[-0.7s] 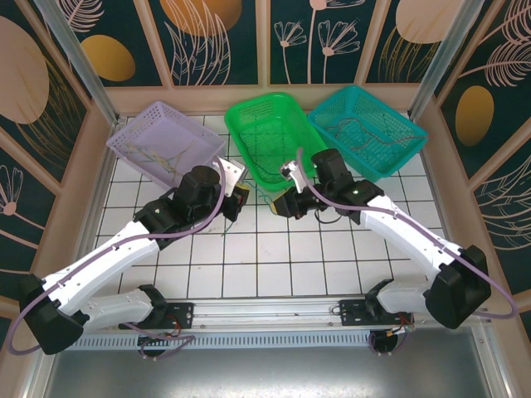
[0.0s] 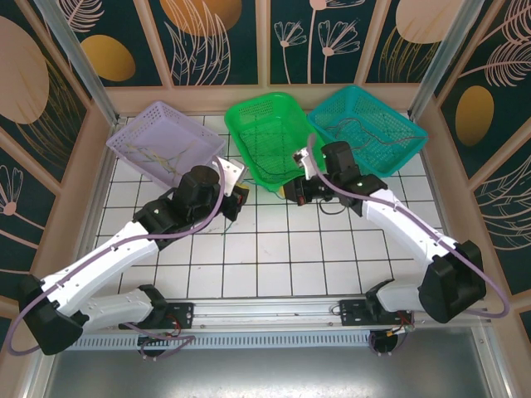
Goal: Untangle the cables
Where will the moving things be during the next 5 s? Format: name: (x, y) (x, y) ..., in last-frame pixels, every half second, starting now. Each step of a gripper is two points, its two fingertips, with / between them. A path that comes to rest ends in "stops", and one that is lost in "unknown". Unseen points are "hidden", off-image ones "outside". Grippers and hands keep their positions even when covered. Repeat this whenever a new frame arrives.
thin green cable: (254, 192) (262, 180) (281, 156) (285, 129) (285, 121) (280, 126) (275, 131) (273, 133) stops
robot's left gripper: (246, 188)/(246, 188) (244, 192)/(245, 192) (280, 190)/(280, 191) (256, 182)/(280, 189) (213, 181)/(234, 177) (218, 189)/(238, 186) (220, 195)/(240, 191) (218, 195)/(234, 190) (216, 187)/(234, 181) (220, 189)/(236, 183) (222, 193)/(237, 188)
robot's right gripper: (281, 191)/(281, 191) (288, 167)/(288, 167) (298, 114)/(298, 114) (326, 74)/(326, 74) (329, 70)/(329, 70) (299, 79)/(299, 79) (278, 106)/(292, 111) (286, 97)/(297, 100) (274, 135)/(285, 137) (274, 168)/(288, 169) (272, 157)/(283, 156)

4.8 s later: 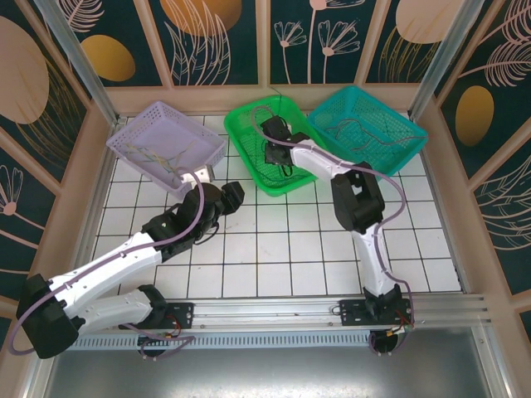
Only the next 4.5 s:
thin green cable: (273, 134) (272, 135) (272, 136) (272, 138) (273, 141) (273, 144) stops
robot's left gripper: (222, 191)/(237, 186) (223, 196)/(238, 191) (222, 194)/(236, 188) (219, 195)/(233, 190) (218, 195)/(232, 189) (218, 195)/(232, 190) (197, 198)/(222, 186) (141, 215)/(170, 200) (129, 203)/(158, 191) (135, 189)/(163, 180)
robot's right gripper: (272, 155)/(285, 155) (274, 158)/(280, 157) (277, 157)/(277, 157) (279, 151)/(279, 151) (283, 162)/(283, 162) (280, 168)/(284, 168) (292, 134)/(322, 136) (368, 181)/(398, 193) (366, 179)/(394, 187) (363, 179)/(391, 185)

